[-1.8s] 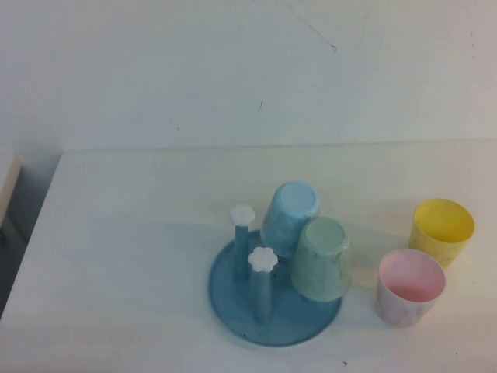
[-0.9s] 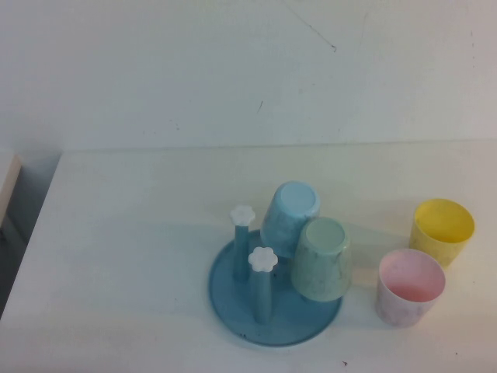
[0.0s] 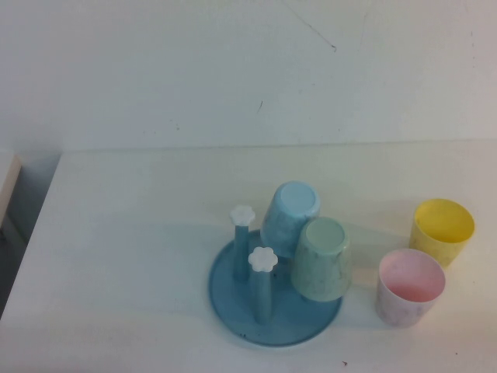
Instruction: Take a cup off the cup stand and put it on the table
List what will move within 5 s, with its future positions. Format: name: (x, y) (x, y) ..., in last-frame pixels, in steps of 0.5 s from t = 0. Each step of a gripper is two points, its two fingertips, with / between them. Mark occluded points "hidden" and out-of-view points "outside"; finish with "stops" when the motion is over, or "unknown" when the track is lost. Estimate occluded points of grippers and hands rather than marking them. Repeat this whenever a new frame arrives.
robot's right gripper: outside outside outside outside (462, 263)/(467, 237) (388, 223)/(396, 191) (335, 220)/(344, 189) (324, 225)/(333, 194) (326, 224)/(340, 194) (308, 248)/(322, 215) (317, 252)/(328, 217)

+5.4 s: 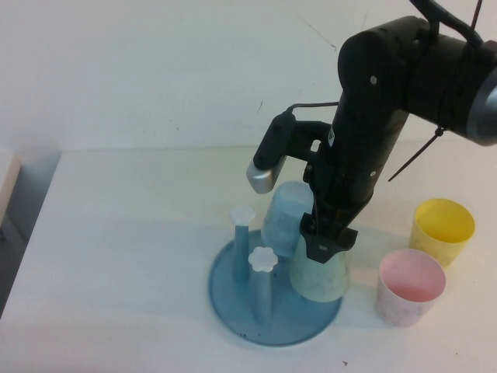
green cup: (320, 261) (316, 265) (312, 268) (311, 252) (333, 181) (378, 229) (372, 259) (346, 270) (347, 239) (349, 207) (351, 230)
robot's left gripper: outside outside outside outside outside outside outside outside outside outside (84, 366)/(84, 366)
robot's right gripper: (316, 256)/(329, 215) (323, 272)/(335, 228) (312, 287)/(327, 246) (311, 269)/(327, 231) (342, 209)/(363, 161) (382, 265)/(418, 253) (363, 267)/(366, 275) (340, 268)/(346, 295) (342, 202)/(344, 246) (349, 191)/(348, 235) (349, 201)/(348, 237)

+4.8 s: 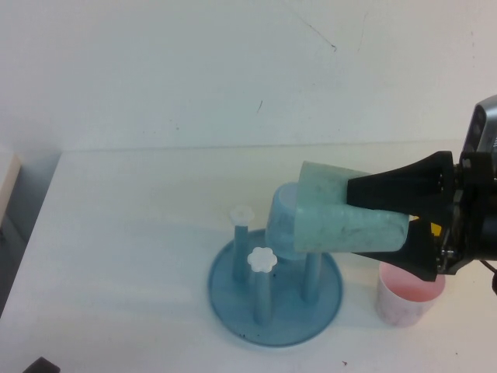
green cup: (349, 209) (353, 261) (354, 268) (352, 246) (350, 225) (352, 218) (353, 218) (352, 213) (359, 227) (295, 247) (213, 267)
robot's left gripper: (52, 369)/(52, 369) outside (209, 283)/(218, 285) (279, 276)/(294, 289) (322, 256)/(341, 289) (363, 252)/(372, 268) (373, 257)/(375, 261) (372, 256)/(374, 260) (376, 262)/(377, 265) (346, 288)/(347, 291) (149, 297)/(151, 300)
robot's right gripper: (349, 194)/(348, 235) (347, 242)/(353, 266) (349, 267)/(357, 283) (348, 222)/(349, 243) (348, 222)/(349, 243) (348, 216)/(349, 238) (349, 215)/(348, 237) (349, 214)/(348, 230) (349, 215)/(348, 226) (350, 211)/(348, 223) (349, 211)/(348, 222)

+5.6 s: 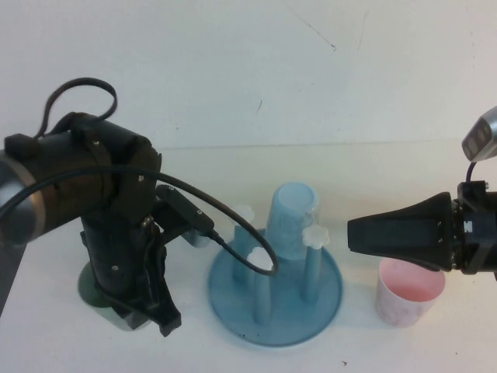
green cup: (115, 291) (144, 277) (152, 286) stops
robot's left gripper: (137, 320)/(139, 322) (167, 303)/(169, 304) (166, 311)/(178, 325) (156, 297)/(176, 317) (150, 238)/(154, 241) (111, 277)/(111, 277) outside outside outside stops
robot's right gripper: (348, 234)/(349, 238) (348, 239)/(350, 242) (349, 239)/(350, 243) (349, 239)/(349, 242) (349, 238)/(350, 240) (380, 273)/(379, 268) outside outside outside outside outside

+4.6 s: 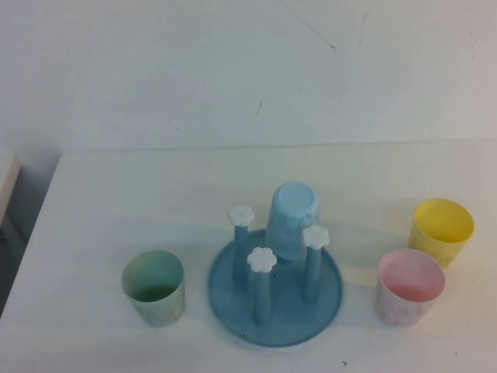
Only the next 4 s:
robot's left gripper: outside outside outside outside (2, 364)/(2, 364) outside outside outside outside

